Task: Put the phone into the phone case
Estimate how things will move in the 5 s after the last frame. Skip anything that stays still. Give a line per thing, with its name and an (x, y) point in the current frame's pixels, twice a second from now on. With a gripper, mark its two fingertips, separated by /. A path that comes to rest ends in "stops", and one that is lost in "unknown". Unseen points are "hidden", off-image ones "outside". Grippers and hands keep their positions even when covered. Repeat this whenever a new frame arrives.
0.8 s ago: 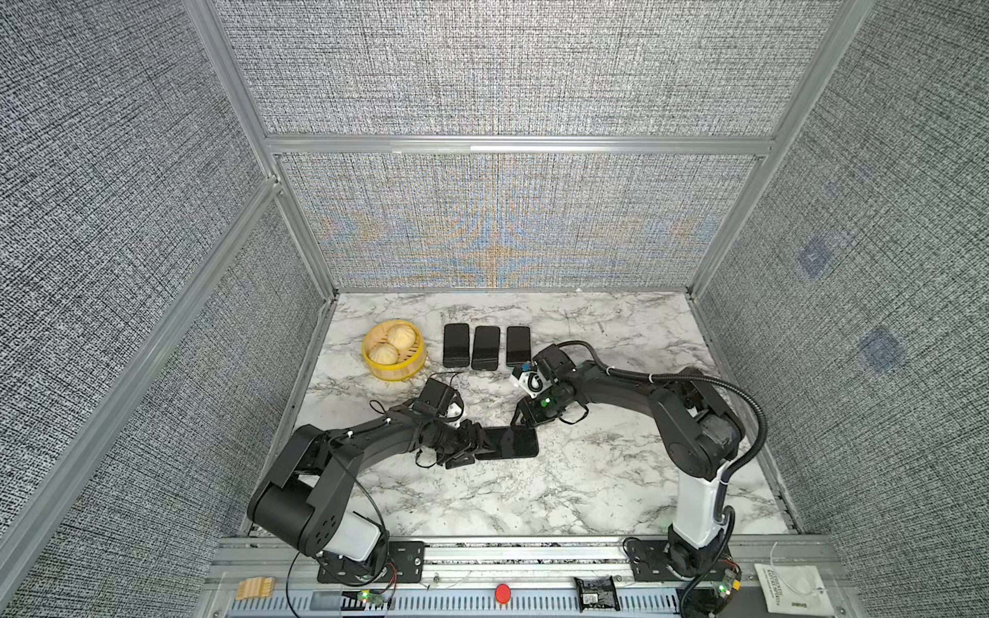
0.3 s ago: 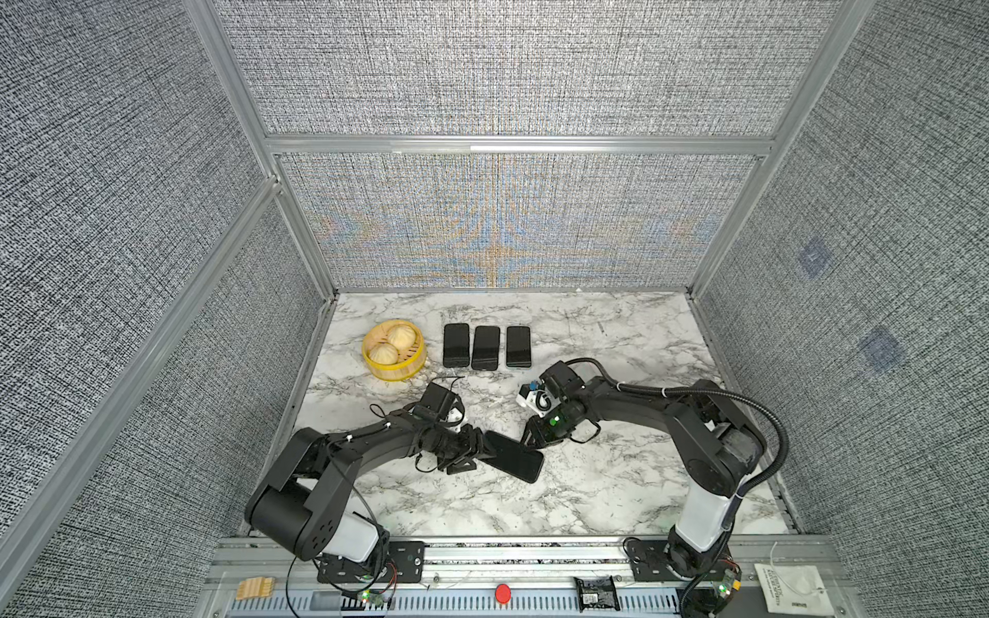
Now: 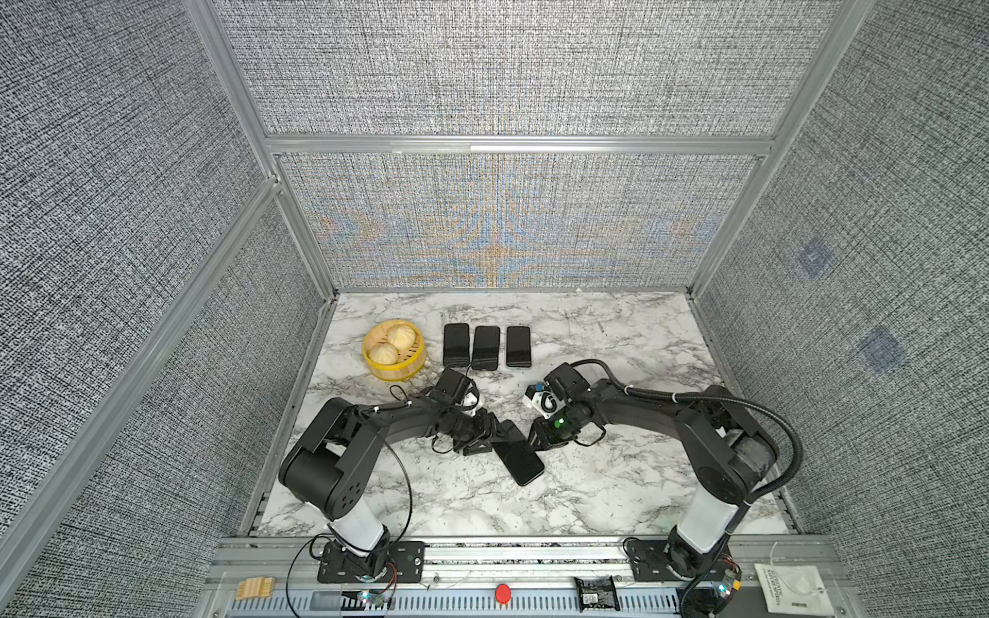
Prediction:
black phone in case: (516, 453) (517, 452) (518, 451) (519, 451) (519, 451) (519, 451) (519, 451) (520, 451) (521, 452) (533, 447) (543, 409)
robot's left gripper: (492, 448)/(508, 439) (500, 459)/(514, 449) (506, 477)/(518, 470) (511, 479)/(520, 473) (511, 480)/(519, 475) (511, 480)/(519, 475) (515, 478)/(523, 473) (489, 457)/(500, 450) (465, 458)/(479, 449) (466, 451)/(479, 442) (468, 431)/(481, 423)
robot's right gripper: (526, 449)/(533, 448) (546, 469)/(553, 467) (538, 469)/(542, 468) (538, 471)/(540, 471) (538, 474)/(539, 473) (538, 474)/(539, 474) (537, 463)/(540, 462) (525, 459)/(546, 447) (506, 464)/(534, 440) (522, 452)/(545, 437) (537, 373)/(562, 372)

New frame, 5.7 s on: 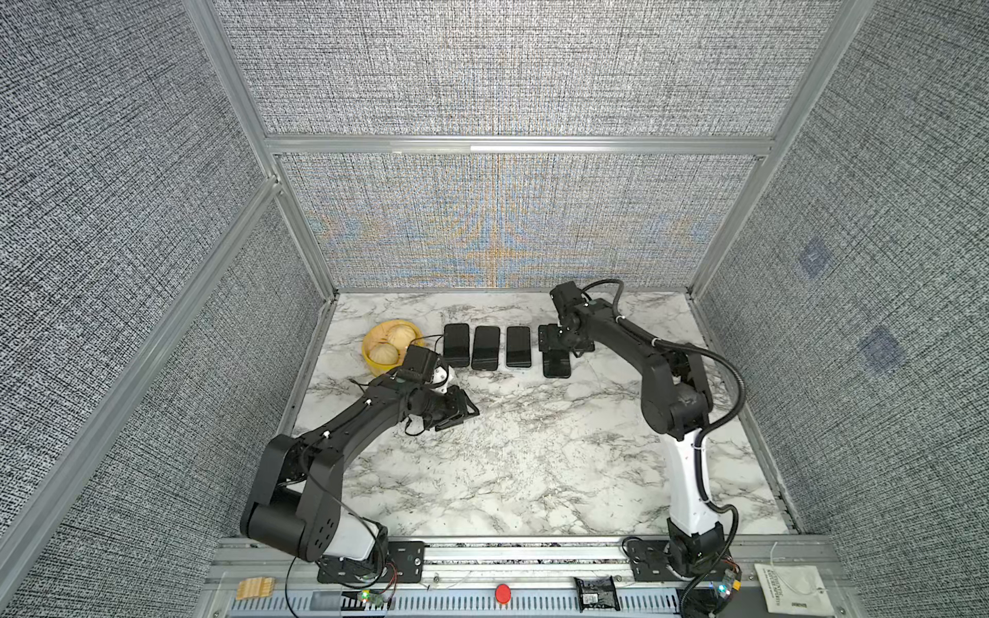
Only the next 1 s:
robot's left gripper: (463, 419)/(477, 413) (394, 388)/(433, 385) (359, 382)/(396, 377)
robot's right gripper: (544, 345)/(576, 345) (599, 382)/(638, 374) (614, 389)/(652, 383)

